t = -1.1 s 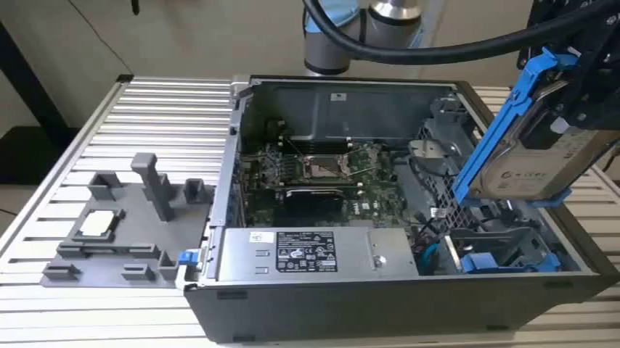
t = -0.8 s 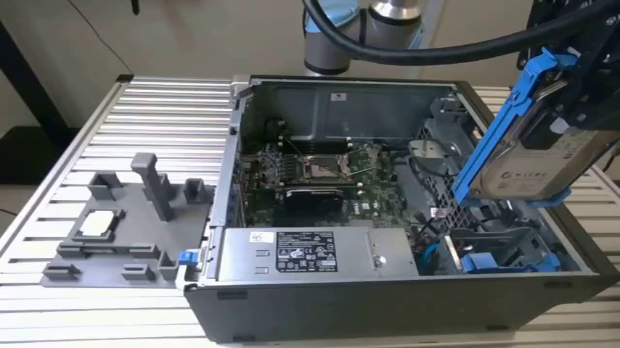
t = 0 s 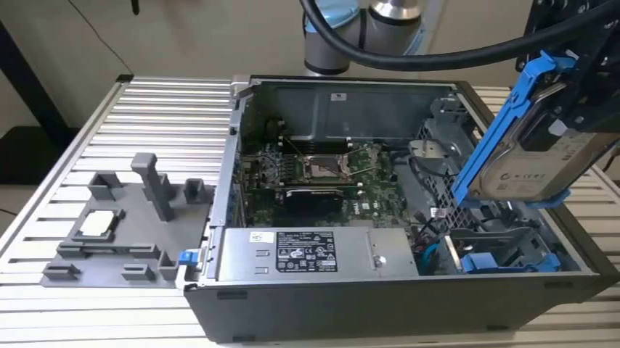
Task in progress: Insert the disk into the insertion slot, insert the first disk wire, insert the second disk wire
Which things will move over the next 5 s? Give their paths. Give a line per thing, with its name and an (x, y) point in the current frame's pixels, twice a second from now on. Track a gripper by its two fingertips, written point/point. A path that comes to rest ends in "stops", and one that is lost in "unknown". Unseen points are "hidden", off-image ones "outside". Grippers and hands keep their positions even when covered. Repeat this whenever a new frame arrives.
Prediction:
hard disk in blue caddy: (548, 138) (548, 143) (547, 147) (547, 152) (547, 157) (545, 161) (543, 166) (540, 170) (538, 174) (536, 178) (536, 182)
gripper: (519, 130)/(533, 147) (519, 132)/(533, 148) (520, 136)/(533, 153) (522, 141)/(535, 157) (523, 147)/(536, 164) (521, 152)/(534, 170) (518, 158)/(532, 175) (516, 163)/(529, 180) (514, 167)/(527, 184) (513, 170)/(526, 187) (514, 173)/(527, 190)

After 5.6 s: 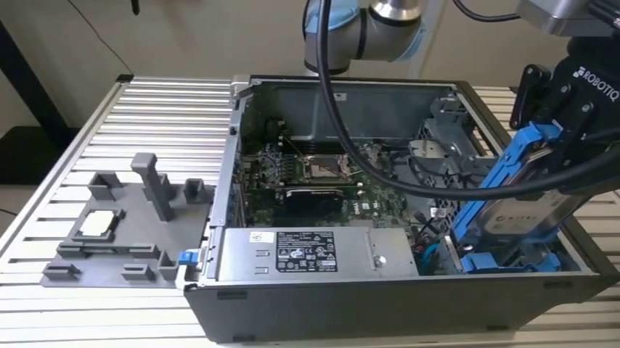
hard disk in blue caddy: (535, 186) (533, 190) (531, 194) (530, 196) (529, 199) (530, 200) (529, 202) (528, 206) (524, 212) (520, 217) (517, 222)
gripper: (513, 177)/(526, 194) (512, 180)/(524, 198) (511, 183)/(523, 200) (509, 186)/(521, 203) (508, 188)/(519, 205) (508, 188)/(520, 205) (509, 189)/(520, 206) (506, 193)/(517, 210) (502, 198)/(513, 215) (498, 203)/(508, 220) (494, 207)/(504, 224)

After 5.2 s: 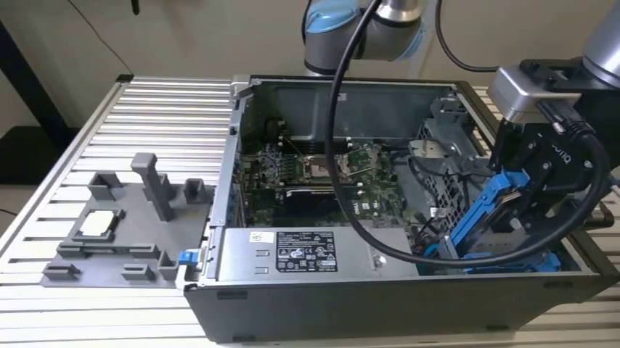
hard disk in blue caddy: (515, 224) (514, 226) (510, 232) (499, 251) (495, 258) stops
gripper: (493, 209)/(503, 226) (490, 213)/(499, 229) (490, 213)/(499, 230) (489, 210)/(501, 233) (494, 200)/(510, 227) (503, 188)/(520, 215) (506, 183)/(524, 211) (511, 176)/(528, 203) (519, 173)/(536, 201) stops

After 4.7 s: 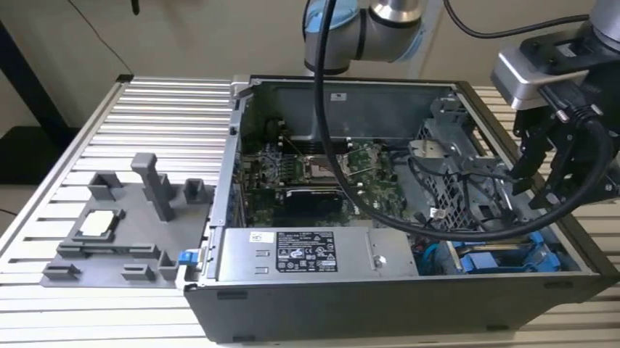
gripper: (522, 174)/(540, 201) (520, 175)/(538, 202) (518, 177)/(537, 203) (518, 177)/(538, 203) (516, 176)/(536, 201) (517, 176)/(537, 201) (517, 177)/(537, 202) (523, 185)/(530, 194) (524, 187)/(529, 193) (527, 191)/(532, 197) (527, 193)/(533, 200)

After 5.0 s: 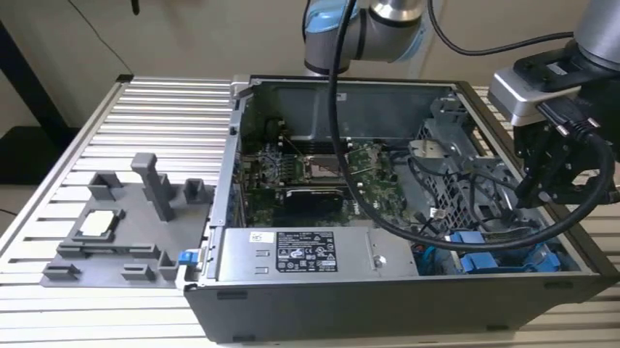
gripper: (527, 193)/(533, 200) (525, 195)/(531, 202) (523, 197)/(528, 204) (522, 200)/(527, 206) (521, 202)/(526, 208) (521, 203)/(526, 210) (520, 205)/(525, 211) (520, 205)/(525, 212) (520, 207)/(524, 213) (519, 210)/(524, 217) (518, 214)/(523, 221)

